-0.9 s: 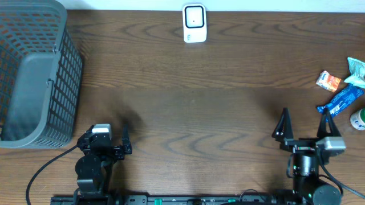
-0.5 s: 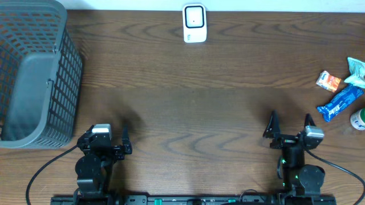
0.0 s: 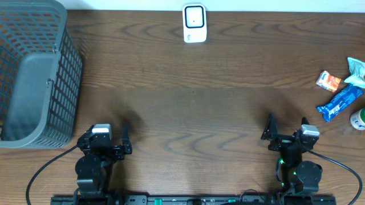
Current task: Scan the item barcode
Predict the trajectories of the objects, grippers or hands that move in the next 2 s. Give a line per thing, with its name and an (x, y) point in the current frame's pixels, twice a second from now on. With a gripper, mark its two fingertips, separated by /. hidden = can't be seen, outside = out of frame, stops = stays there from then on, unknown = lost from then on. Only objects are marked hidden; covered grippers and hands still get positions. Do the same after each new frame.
robot's left gripper: (93, 124)/(124, 124) (93, 123)/(125, 124) (95, 115)/(126, 118) (101, 115)/(132, 119) (103, 114)/(135, 119)

